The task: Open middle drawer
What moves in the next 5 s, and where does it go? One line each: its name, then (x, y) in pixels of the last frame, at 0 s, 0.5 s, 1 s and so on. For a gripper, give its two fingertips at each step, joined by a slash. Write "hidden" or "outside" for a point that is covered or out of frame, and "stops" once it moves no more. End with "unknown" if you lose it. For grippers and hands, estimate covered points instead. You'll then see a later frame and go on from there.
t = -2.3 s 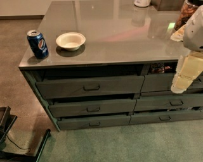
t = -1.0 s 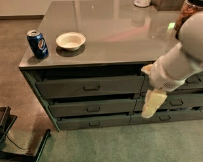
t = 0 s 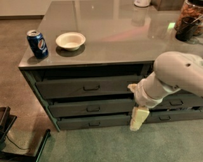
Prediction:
robot gripper: (128, 86)/(133, 129) (121, 96)/(126, 136) (118, 100)/(121, 138) (116, 100)/(118, 137) (115, 101)/(118, 137) (115, 101)/(116, 136) (114, 100)/(114, 132) (113, 99)/(113, 129) (113, 97)/(113, 127) (112, 96)/(112, 125) (111, 96)/(111, 123)

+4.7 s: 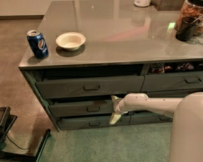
gray drawer with black handle: (93, 108) (93, 108) (93, 108) (93, 108) (93, 108) (93, 108) (93, 110) (93, 111) (93, 111) (93, 113) (93, 114)
robot gripper: (111, 96)/(111, 124) (111, 96)/(110, 122) (111, 96)/(110, 121) (111, 96)/(110, 122) (111, 97)/(110, 119) (110, 99)/(109, 114) (110, 101)/(109, 112) (110, 102)/(109, 113) (110, 103)/(109, 114) (110, 105)/(109, 116) (110, 107)/(109, 123)

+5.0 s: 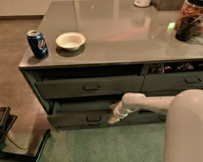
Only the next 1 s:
robot gripper: (110, 107)/(109, 123) (112, 108)/(113, 137) (113, 111)/(115, 143)

